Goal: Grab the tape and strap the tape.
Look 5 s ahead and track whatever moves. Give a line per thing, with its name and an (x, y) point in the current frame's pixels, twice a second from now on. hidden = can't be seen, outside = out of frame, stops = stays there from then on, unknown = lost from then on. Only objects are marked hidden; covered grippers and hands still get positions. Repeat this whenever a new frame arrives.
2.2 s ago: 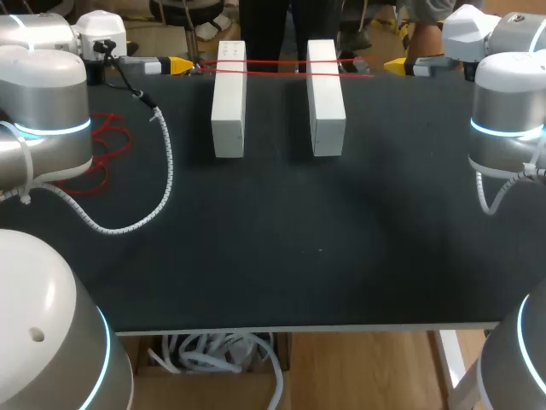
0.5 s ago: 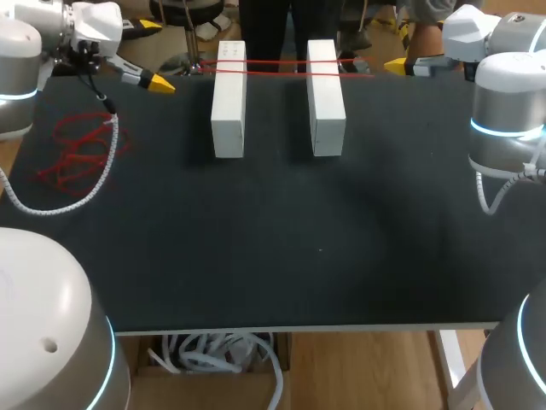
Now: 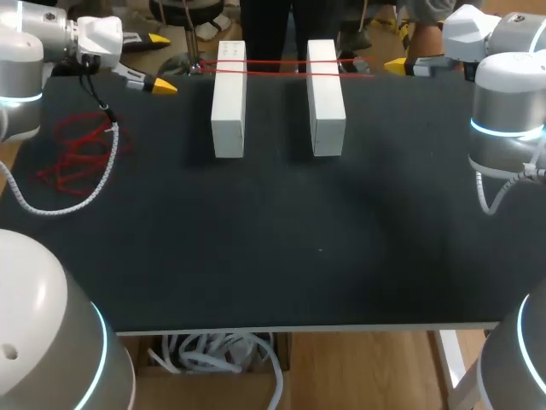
red string: (281, 73) (281, 73) (281, 73) (281, 73) (282, 73) (282, 73) (284, 74) (288, 73) (287, 69) (286, 66) (303, 45)
robot's left gripper: (170, 64) (179, 69) (183, 67) (189, 63) (194, 65) (196, 65) (201, 65) (205, 60) (204, 47) (203, 44) (218, 27)

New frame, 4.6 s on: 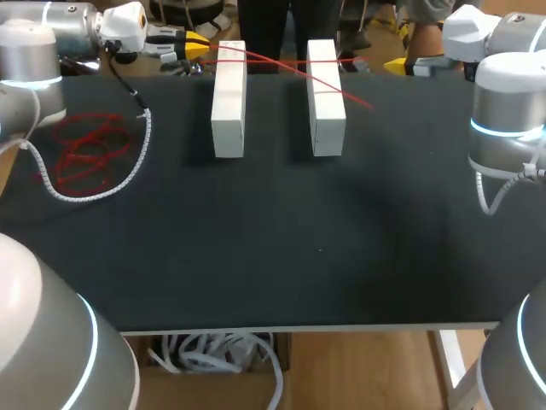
red string: (286, 66) (307, 39) stops
robot's left gripper: (203, 44) (221, 26) (227, 28) (221, 28) stops
robot's right gripper: (413, 45) (413, 45) (413, 45) (413, 45) (413, 45) (413, 33) (419, 25) (416, 43) (411, 52) (406, 49) (410, 42)

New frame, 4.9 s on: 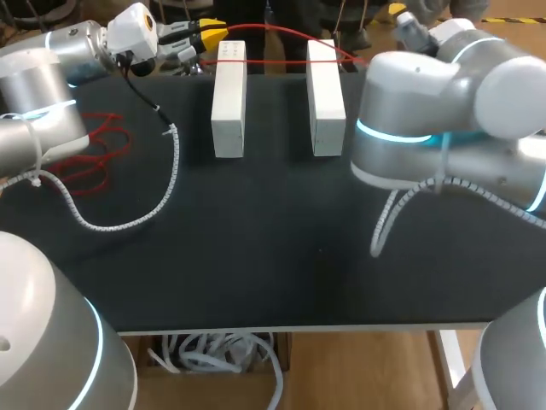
robot's right gripper: (409, 46) (419, 39) (403, 53) (391, 58) (385, 56) (381, 48) (393, 40) stops

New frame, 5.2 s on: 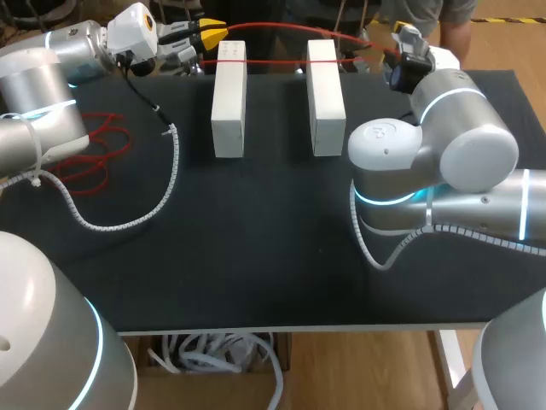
red string: (314, 30) (314, 34) (314, 38) (316, 36) (312, 50) (314, 52) (315, 53) (313, 56) stops
robot's left gripper: (219, 28) (219, 28) (220, 28) (220, 28) (220, 28) (220, 28) (221, 29) (223, 19) (231, 6) outside outside
robot's right gripper: (393, 41) (395, 42) (393, 48) (399, 41) (393, 24) (390, 29) (388, 34) (386, 34) (382, 32) stops

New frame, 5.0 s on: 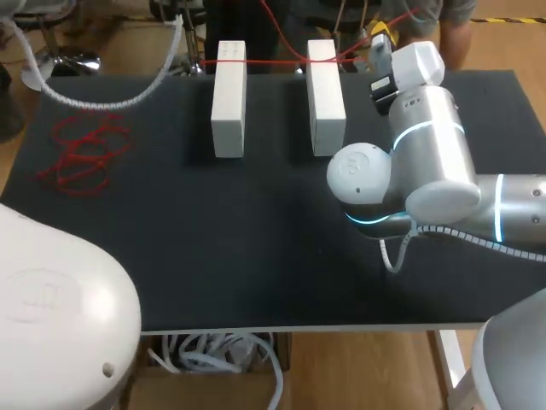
red string: (312, 60) (314, 59) (316, 58) (317, 63) (317, 64) (317, 63) (317, 59) (317, 56) (317, 55) (317, 53) (321, 46)
robot's right gripper: (382, 31) (382, 31) (382, 31) (382, 31) (382, 31) (382, 31) (382, 18) outside outside outside outside

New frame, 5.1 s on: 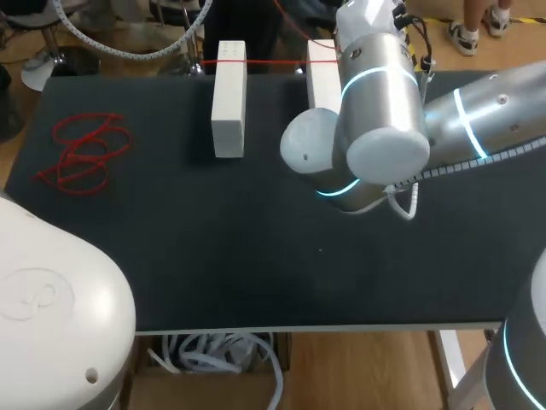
red string: (322, 44) (324, 40) (326, 35) (328, 29) (327, 26) (322, 25) (317, 25) (314, 27) (311, 29) stops

